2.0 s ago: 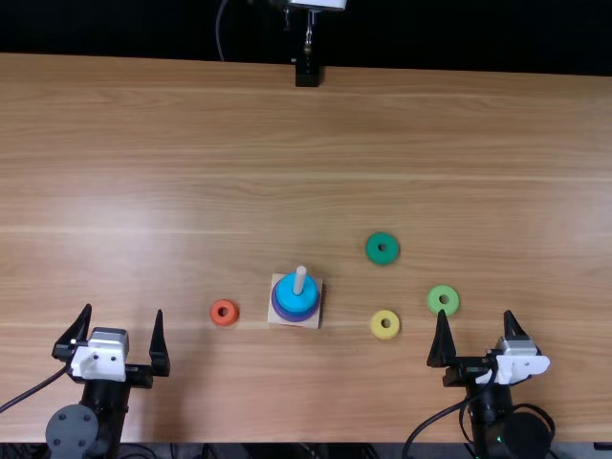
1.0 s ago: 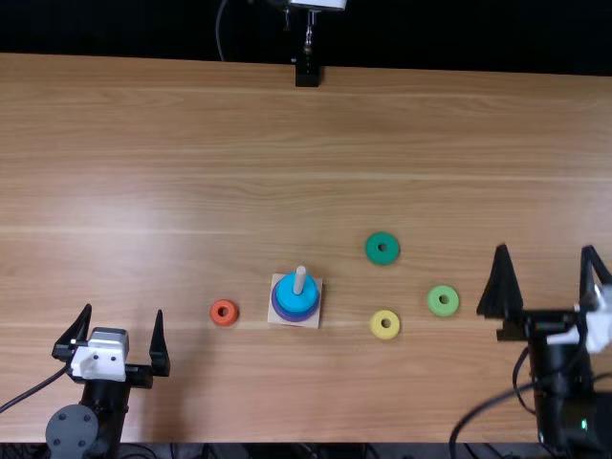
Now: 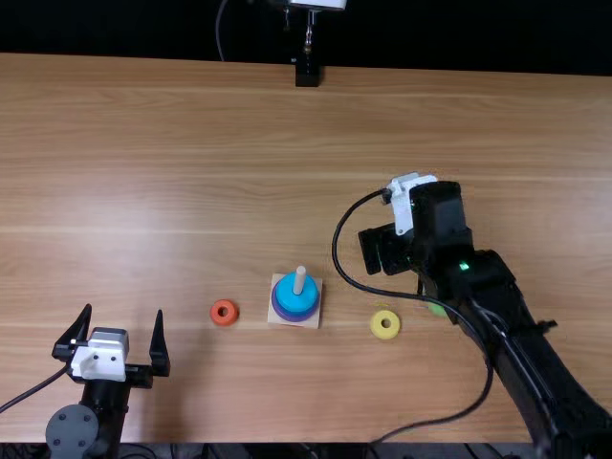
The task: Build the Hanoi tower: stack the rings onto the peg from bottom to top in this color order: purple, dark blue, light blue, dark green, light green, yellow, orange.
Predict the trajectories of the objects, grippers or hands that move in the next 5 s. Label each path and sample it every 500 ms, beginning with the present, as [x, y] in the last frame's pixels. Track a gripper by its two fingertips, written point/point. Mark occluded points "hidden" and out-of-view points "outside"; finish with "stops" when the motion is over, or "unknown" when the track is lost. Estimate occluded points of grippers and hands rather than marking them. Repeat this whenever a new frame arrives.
dark green ring: hidden hidden hidden hidden hidden [390, 243] [396, 228] hidden hidden hidden hidden
robot's right gripper: [362, 234]/[417, 215] [355, 232]/[407, 213] [352, 246]/[402, 228] [351, 252]/[399, 234] [359, 250]/[390, 239] [369, 243]/[402, 233] [360, 227]/[397, 215] [315, 248]/[352, 230] [296, 265]/[332, 244] [295, 275]/[330, 254] [290, 267]/[326, 246]

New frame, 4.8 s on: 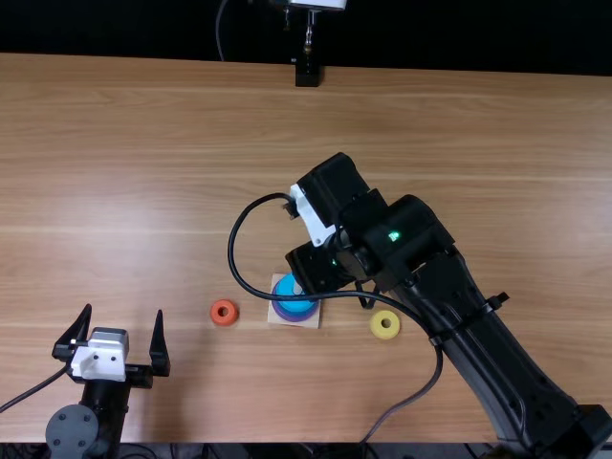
robot's right gripper: [294, 274]/[330, 253] [288, 267]/[323, 246] [281, 267]/[316, 245] [281, 272]/[315, 250] [273, 280]/[306, 257] [273, 280]/[306, 257] [273, 280]/[306, 256] [273, 280]/[306, 256] [278, 276]/[312, 253] [282, 277]/[316, 254] [277, 278]/[319, 249]

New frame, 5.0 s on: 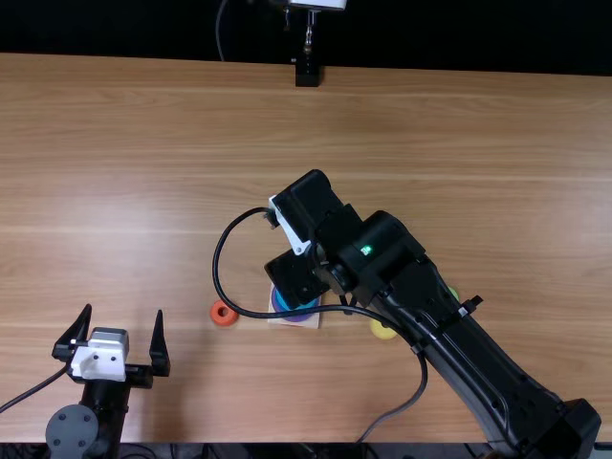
robot's right gripper: [277, 278]/[319, 249] [259, 221]/[312, 191] [343, 182]/[403, 167] [429, 193]/[492, 194] [419, 263]/[476, 263] [429, 264]/[486, 267] [423, 273]/[479, 275] [419, 278]/[474, 280] [417, 284]/[470, 286] [417, 284]/[468, 285] [430, 280]/[455, 280]

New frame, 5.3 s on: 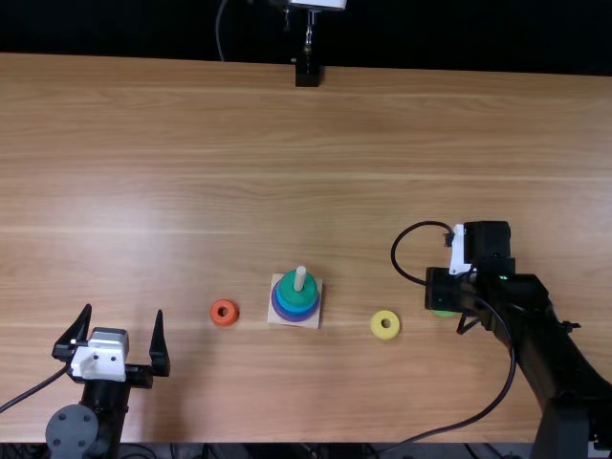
robot's right gripper: [427, 284]/[459, 284] [421, 289]/[467, 290] [419, 287]/[466, 288] [428, 297]/[458, 296] [430, 285]/[461, 285] [400, 262]/[433, 254] [361, 254]/[394, 239] [317, 259]/[348, 239] [294, 272]/[323, 249] [285, 269]/[314, 246] [281, 272]/[310, 248]

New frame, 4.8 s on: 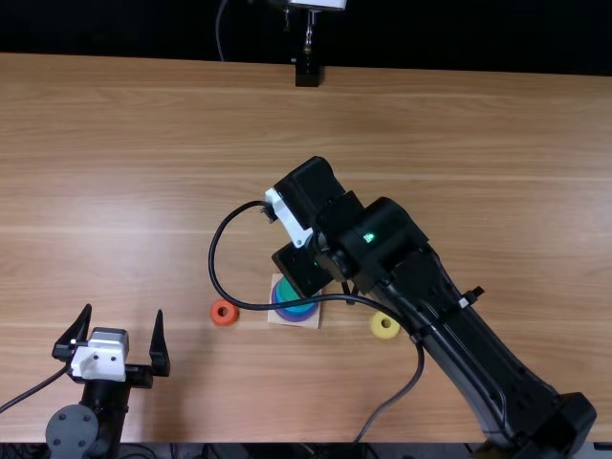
robot's right gripper: [283, 270]/[312, 247] [281, 272]/[310, 248] [278, 275]/[306, 251] [272, 280]/[309, 248] [256, 269]/[302, 230] [270, 221]/[320, 194] [328, 263]/[381, 247] [344, 309]/[396, 293] [349, 327]/[400, 311] stops

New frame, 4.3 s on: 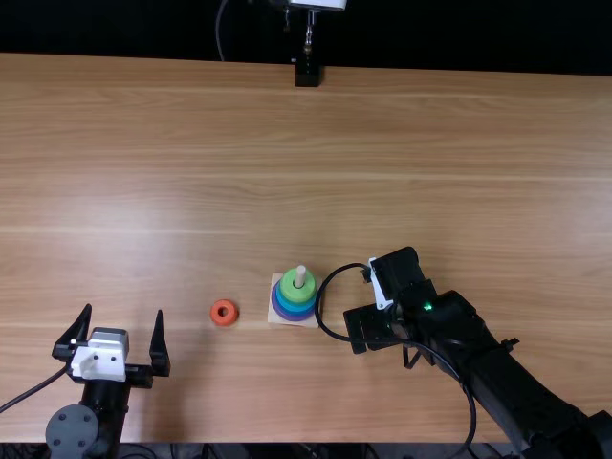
robot's right gripper: [349, 327]/[401, 312] [349, 327]/[401, 312] [350, 329]/[401, 313] [349, 322]/[401, 307] [350, 324]/[403, 308] [353, 329]/[405, 313] [355, 337]/[408, 322] [354, 328]/[407, 312] [346, 311]/[399, 296] [349, 324]/[401, 309] [349, 326]/[400, 311]

